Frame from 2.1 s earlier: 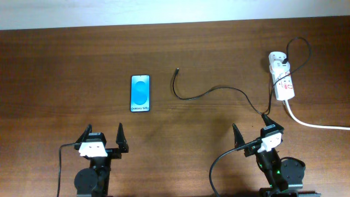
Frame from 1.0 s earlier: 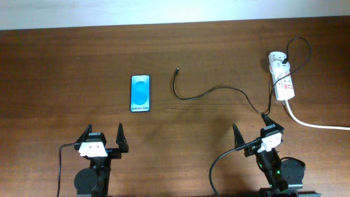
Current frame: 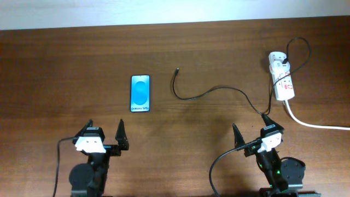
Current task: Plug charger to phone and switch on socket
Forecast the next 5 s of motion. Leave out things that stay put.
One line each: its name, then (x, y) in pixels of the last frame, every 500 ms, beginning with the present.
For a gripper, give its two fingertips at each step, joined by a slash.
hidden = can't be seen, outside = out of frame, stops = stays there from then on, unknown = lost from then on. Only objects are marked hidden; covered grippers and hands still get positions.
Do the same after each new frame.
blue-screen Galaxy phone: (140, 94) (140, 94) (140, 94) (140, 93) (141, 93) (140, 86) (133, 59) (127, 59) (134, 82) (143, 93) (150, 86)
robot's left gripper: (92, 122)/(121, 121) (91, 83)/(120, 80) (114, 79)/(138, 77) (129, 92)/(152, 90) (131, 93)/(152, 92) (133, 85)/(151, 84) (126, 59)/(147, 58) (111, 72)/(135, 69) (120, 103)/(137, 92) (136, 102)/(145, 84) (148, 95)/(151, 73)

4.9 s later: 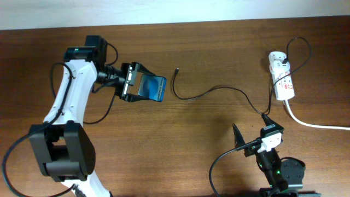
blue-screen Galaxy phone: (150, 88) (152, 82) (148, 84) (130, 96) (119, 102) (118, 103) (122, 99) (132, 88) (138, 84) (141, 83) (149, 80)
robot's left gripper: (149, 97)/(154, 76) (150, 91)/(152, 69) (149, 93)/(151, 71) (126, 105)/(133, 87) (110, 110)/(119, 93) (109, 110)/(118, 93) (111, 111)/(120, 94) (130, 98)/(132, 78) (140, 94)/(141, 73) (140, 93)/(141, 73) (143, 95)/(143, 69)
robot's right gripper: (234, 124)/(262, 114) (234, 124)/(262, 114) (234, 124)/(262, 114) (235, 124)/(262, 114) (228, 114)/(252, 104) (212, 71)/(232, 72) (174, 59)/(188, 64) (139, 83)/(153, 86) (140, 81)/(148, 82) (141, 81)/(145, 81) (145, 79)/(146, 79)

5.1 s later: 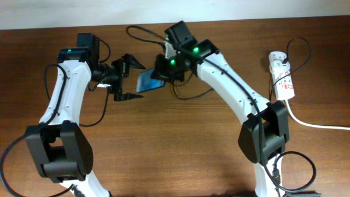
blue-screen Galaxy phone: (151, 80) (201, 75) (213, 91) (184, 69) (177, 65) (174, 66) (171, 66) (170, 66) (164, 68) (142, 72) (133, 86)
robot's left gripper: (142, 95)/(144, 68) (137, 88)/(149, 69) (149, 74)/(159, 64) (159, 73)/(164, 55) (166, 65)/(169, 54) (167, 62)/(169, 57) (168, 61)/(169, 57) (168, 59)/(168, 58) (168, 59)/(168, 59) (138, 65)/(138, 65) (132, 80)/(132, 80)
robot's right gripper: (154, 76)/(154, 76) (204, 74)/(205, 74) (223, 88)/(224, 88) (188, 70)/(188, 70) (179, 65)/(179, 66) (175, 66)/(175, 67) (172, 67)/(172, 68) (171, 67)/(171, 67) (169, 67)/(169, 71) (172, 71)/(174, 78) (194, 117)/(202, 120)

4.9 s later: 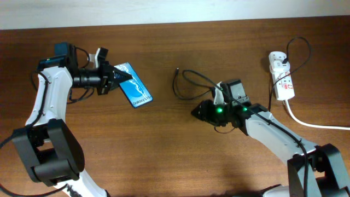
blue-screen Galaxy phone: (132, 85) (133, 89) (133, 89) (133, 89) (133, 89) (132, 90) (133, 84) (133, 78) (136, 78) (141, 79) (143, 79)
black charger cable: (244, 92) (244, 92) (244, 92) (244, 92) (244, 92) (244, 92) (242, 97) (239, 101) stops
robot's left gripper: (131, 77)/(131, 77) (132, 80)/(132, 80) (132, 80)/(132, 80) (132, 80)/(132, 80) (132, 80)/(132, 80) (131, 81)/(132, 81) (131, 82)/(132, 81) (133, 70)/(133, 70) (142, 70)/(142, 69) stops
robot's right gripper: (192, 110)/(200, 113) (186, 70)/(197, 71) (175, 68)/(182, 69) (173, 69)/(179, 71) (175, 72)/(175, 72) (178, 73)/(178, 73) (217, 99)/(218, 99) (169, 119)/(169, 119) (156, 114)/(156, 114) (157, 113)/(157, 113) (160, 110)/(160, 110)

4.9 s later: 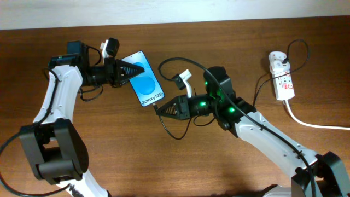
blue-screen Galaxy phone: (143, 79) (145, 80) (146, 80) (144, 78) (134, 86) (124, 100) (124, 101) (128, 102) (129, 101) (130, 105) (156, 100)
black charger cable: (237, 101) (238, 101) (238, 101) (238, 100) (234, 101) (228, 104) (227, 104) (228, 104) (229, 104) (229, 106) (240, 107)
robot's left gripper: (143, 70)/(143, 69) (144, 70)/(144, 70) (151, 71)/(151, 71) (141, 68)/(141, 68) (137, 77)/(137, 76) (122, 94)/(123, 94) (125, 96)/(126, 96) (128, 94)/(129, 94) (129, 95)/(130, 95) (130, 99)/(130, 99) (165, 85)/(166, 85)
robot's right gripper: (159, 112)/(159, 112) (159, 110)/(159, 110) (161, 112)/(161, 112) (163, 107)/(163, 107) (164, 110)/(169, 109) (174, 117)/(182, 117) (185, 122)/(196, 121) stops

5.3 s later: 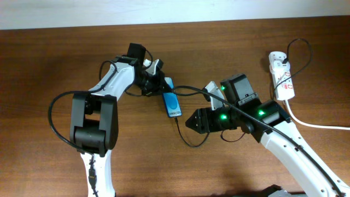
robot's left gripper: (171, 90)/(171, 90) (169, 92)/(173, 90) (159, 98)/(168, 95) (143, 93)/(155, 91) (103, 63)/(136, 60) (89, 84)/(125, 82) (89, 97)/(125, 94) stops
robot's right gripper: (187, 123)/(199, 122) (188, 124)/(199, 122) (188, 124)/(200, 122) (188, 125)/(200, 123) (207, 109)/(227, 104) (291, 87)/(318, 98) (327, 85)/(346, 105) (330, 70)/(348, 89) (332, 68)/(348, 87) (307, 67)/(326, 82) (304, 66)/(323, 80)

